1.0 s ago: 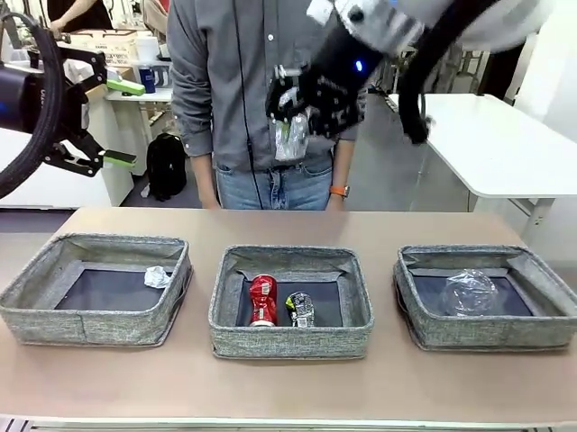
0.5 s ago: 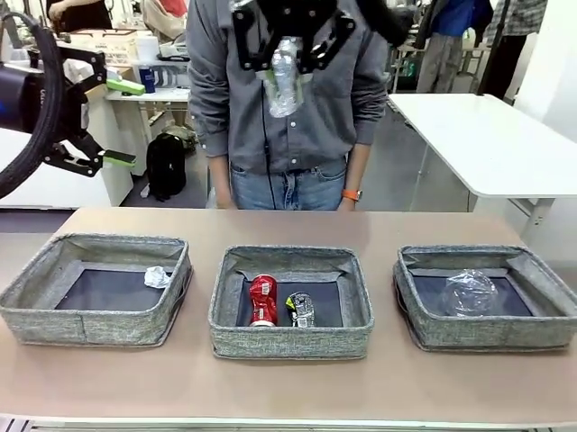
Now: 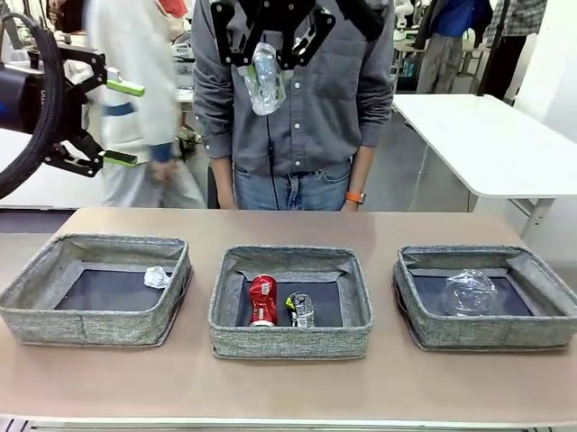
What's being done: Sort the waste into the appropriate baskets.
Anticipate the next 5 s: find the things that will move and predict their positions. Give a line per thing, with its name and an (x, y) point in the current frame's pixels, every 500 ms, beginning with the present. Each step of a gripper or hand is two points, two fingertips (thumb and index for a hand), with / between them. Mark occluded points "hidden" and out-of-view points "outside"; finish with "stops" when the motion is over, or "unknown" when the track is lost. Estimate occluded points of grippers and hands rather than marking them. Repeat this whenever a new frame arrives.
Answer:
clear plastic bottle with blue cap: (264, 78) (274, 77) (273, 78) (272, 79) (272, 79) (272, 79) (272, 79) (284, 81) (360, 109) (485, 189) (496, 219)
hand on the right: outside outside outside outside outside (362, 191)/(368, 205) (401, 202)/(439, 222) (400, 209)/(437, 229) stops
robot's right gripper: (273, 97)/(257, 95) (283, 96)/(268, 95) (281, 97)/(265, 96) (281, 97)/(266, 96) (281, 97)/(266, 96) (281, 97)/(265, 96) (281, 97)/(265, 96) (281, 97)/(265, 96) (372, 118)/(358, 119) (510, 213)/(496, 217) (545, 270)/(531, 271)

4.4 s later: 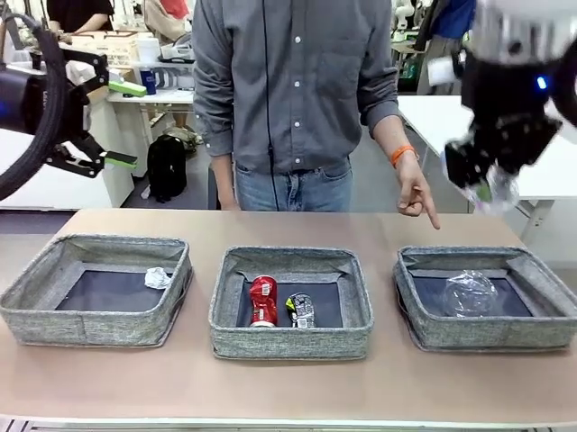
clear plastic bottle with blue cap: (482, 183) (494, 213) (506, 243) (518, 273) (507, 279) (499, 286) (497, 293) (501, 297) stops
hand on the right: (402, 208)/(438, 229) (402, 208)/(438, 229) (401, 208)/(438, 229) (401, 209)/(438, 229) (401, 209)/(439, 230) (395, 205)/(425, 223) (379, 192)/(389, 206) outside outside outside outside
robot's right gripper: (494, 192)/(480, 195) (544, 270)/(529, 271) (544, 279)/(530, 280) (528, 289)/(516, 289) (527, 279)/(506, 279) (535, 274)/(495, 273) (535, 269)/(486, 265) (468, 240)/(434, 207) (416, 161)/(420, 98) stops

